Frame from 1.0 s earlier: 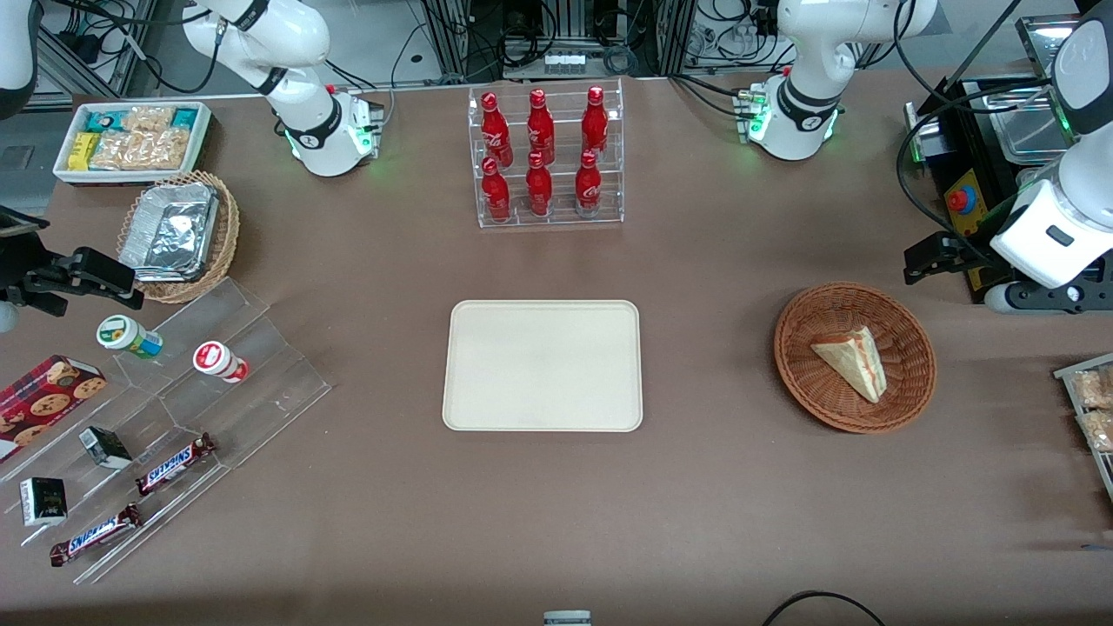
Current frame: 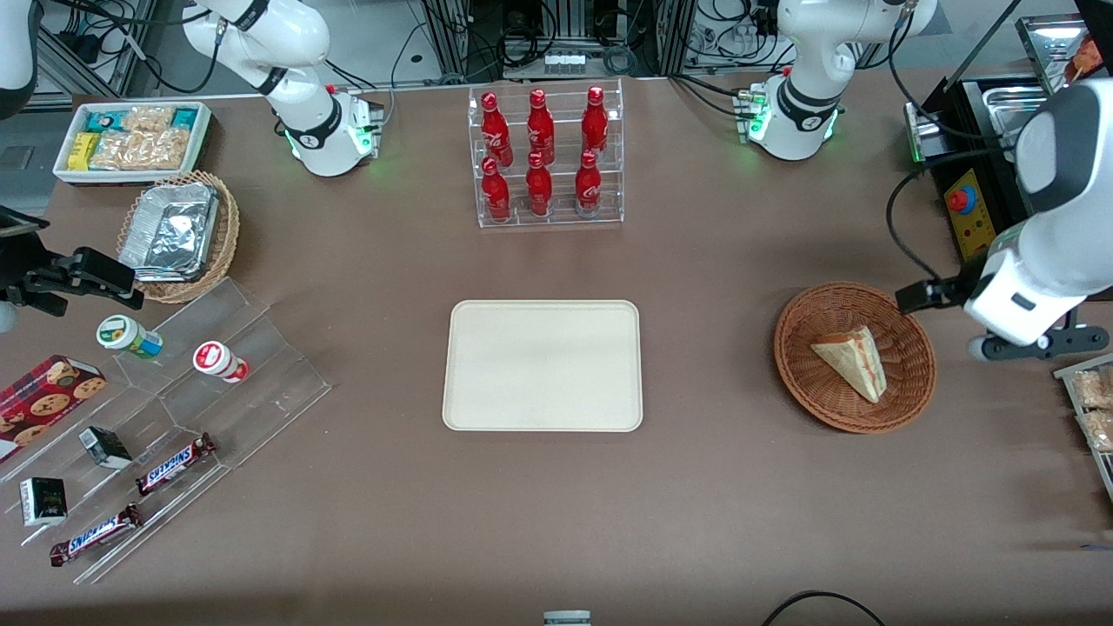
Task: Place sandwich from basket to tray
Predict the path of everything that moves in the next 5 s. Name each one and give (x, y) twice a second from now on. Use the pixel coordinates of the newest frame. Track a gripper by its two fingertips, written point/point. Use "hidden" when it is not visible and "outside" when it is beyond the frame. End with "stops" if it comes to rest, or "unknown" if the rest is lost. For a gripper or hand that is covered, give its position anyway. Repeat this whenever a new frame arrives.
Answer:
triangular sandwich: (852, 362) (852, 362) (852, 362) (852, 362) (852, 362) (852, 363) (855, 362) (857, 353) (833, 340) (770, 333) (703, 328)
gripper: (905, 307)/(970, 299) (888, 339)/(940, 315) (875, 358)/(911, 325) (859, 357)/(890, 323) (849, 360)/(879, 328) (844, 364)/(864, 339) (848, 356)/(856, 347) (869, 336)/(876, 330) (836, 319)/(844, 314) (766, 303)/(775, 300) (696, 295)/(705, 293)

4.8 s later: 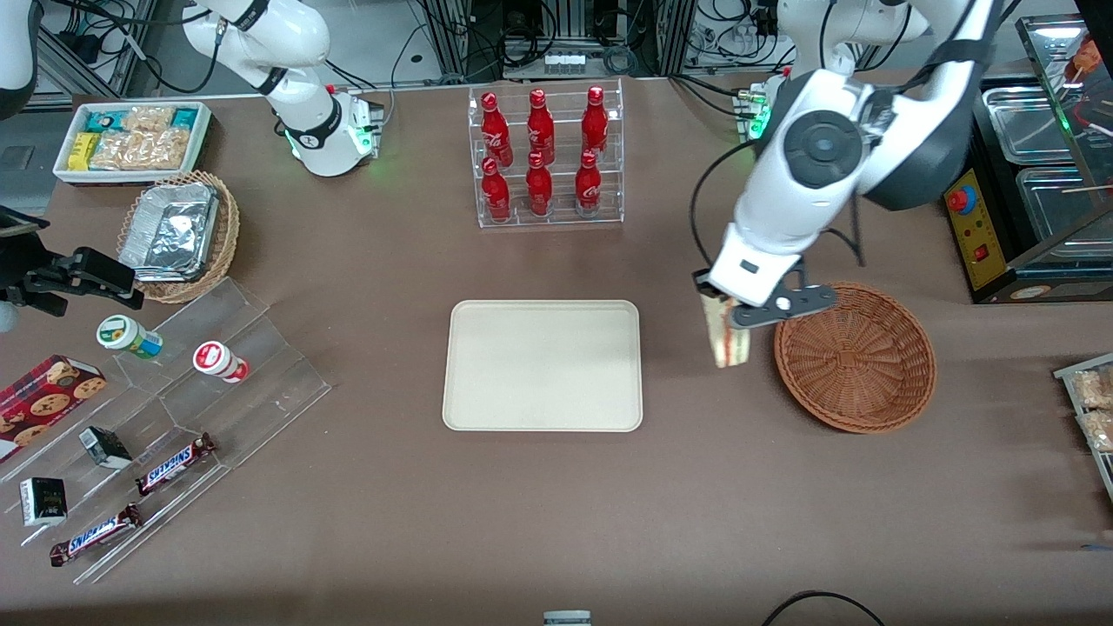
triangular sandwich: (727, 329) (663, 327) (624, 334) (596, 342) (593, 349) stops
gripper: (722, 298)/(731, 295) (657, 295)/(666, 294) (610, 302)/(618, 300) (591, 322)/(599, 321) (588, 328)/(595, 327) (586, 328)/(594, 328) (587, 331)/(594, 330) (574, 335)/(606, 332) (585, 336)/(635, 325) (657, 339)/(710, 318) (743, 341)/(801, 321)

